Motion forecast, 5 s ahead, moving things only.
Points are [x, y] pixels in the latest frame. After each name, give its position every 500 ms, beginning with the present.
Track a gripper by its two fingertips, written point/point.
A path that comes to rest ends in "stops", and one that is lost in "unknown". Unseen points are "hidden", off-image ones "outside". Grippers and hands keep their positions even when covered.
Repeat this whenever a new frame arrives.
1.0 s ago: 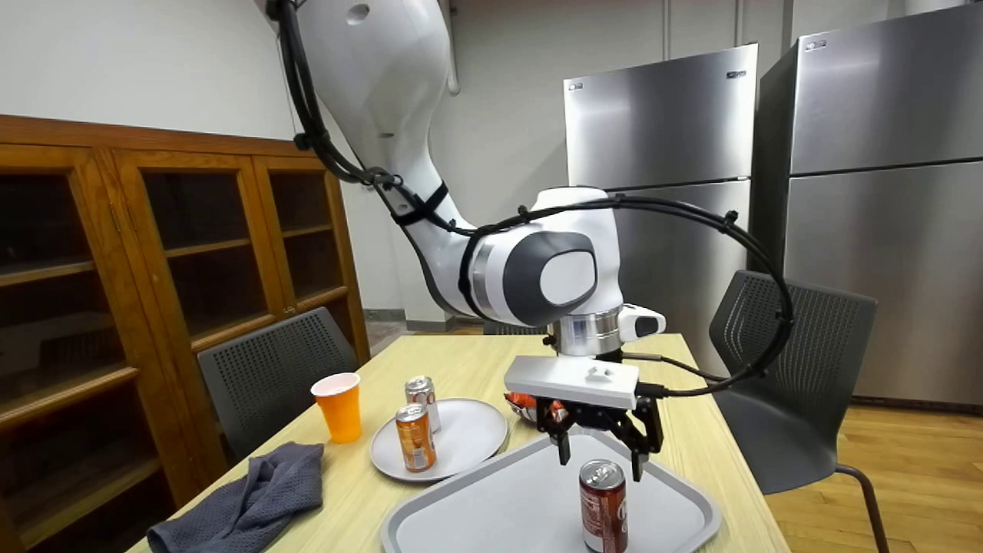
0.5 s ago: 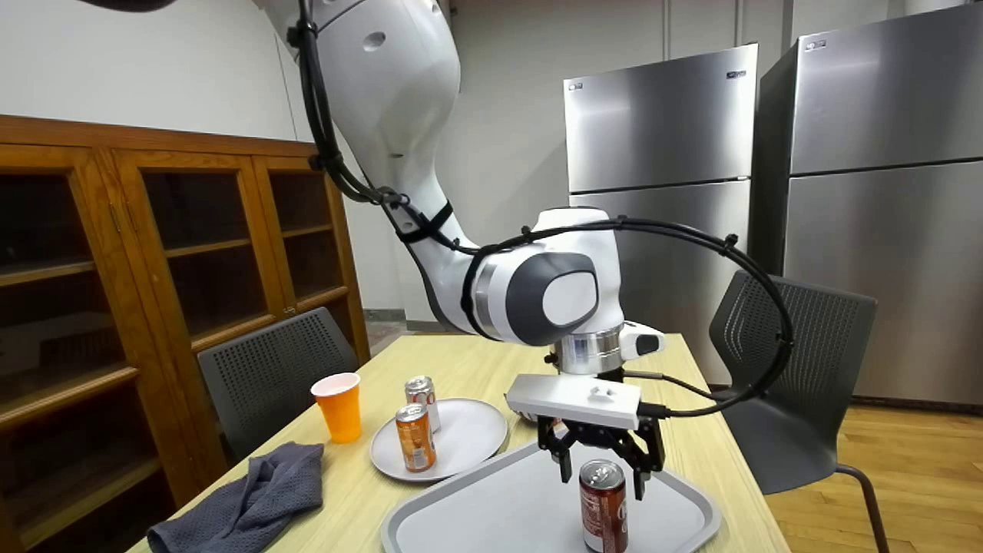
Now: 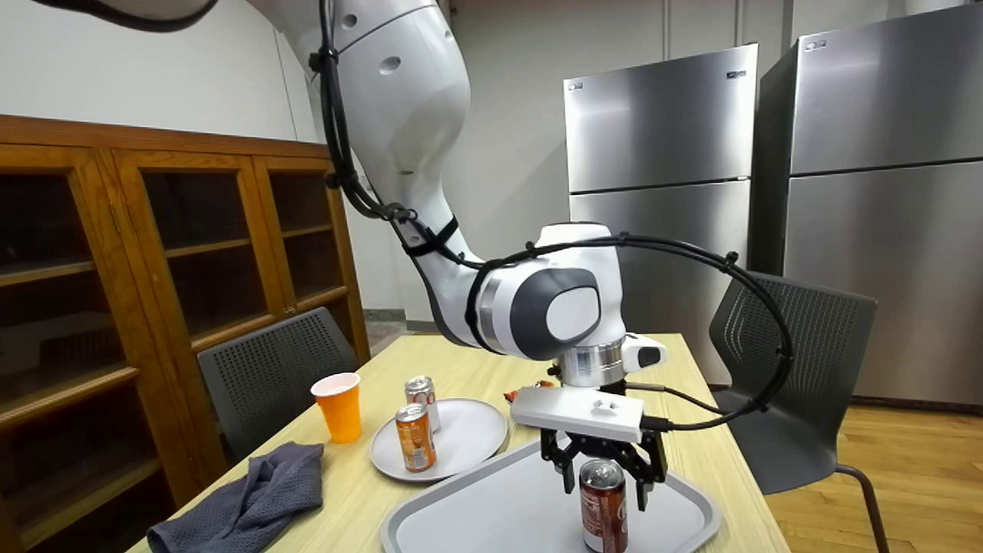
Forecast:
dark red Dr Pepper can: [604, 507] [604, 507] [603, 498] [595, 465] [579, 432] [546, 410] [509, 401] [483, 396] [474, 397] [474, 401] [475, 407]
gripper: [641, 505]/[573, 493] [642, 508]/[574, 495] [629, 507]/[584, 498] [623, 478]/[580, 471] [603, 429]/[564, 423] [568, 406]/[531, 402] [527, 400]/[493, 395] [500, 393]/[469, 389] [488, 394]/[461, 390] [488, 399]/[461, 395] [489, 406]/[463, 402]

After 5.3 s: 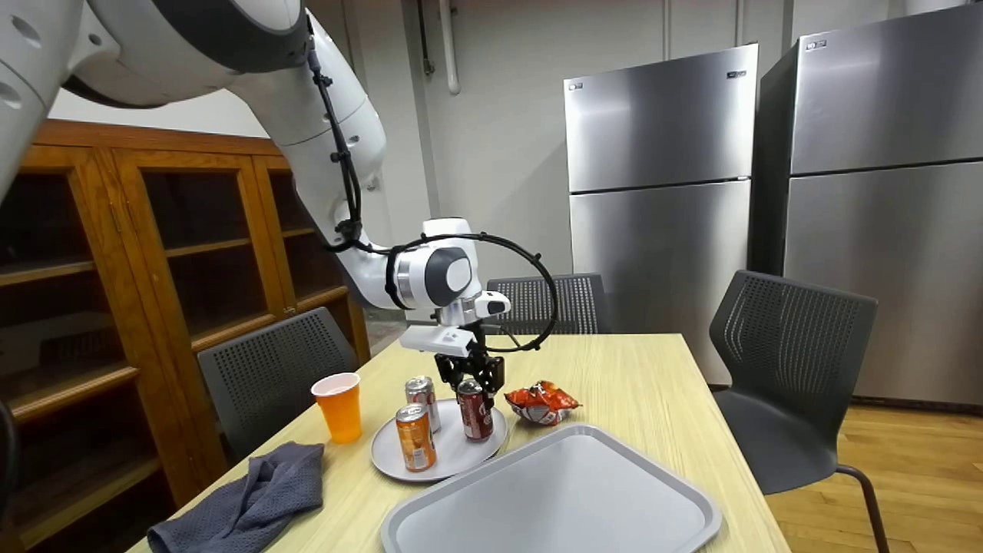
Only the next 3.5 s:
gripper: [490, 407]/[464, 403] [496, 397]/[457, 391] [492, 374]/[454, 369] [494, 364]/[452, 360] [495, 373]/[446, 370] [488, 388]/[435, 384] stops

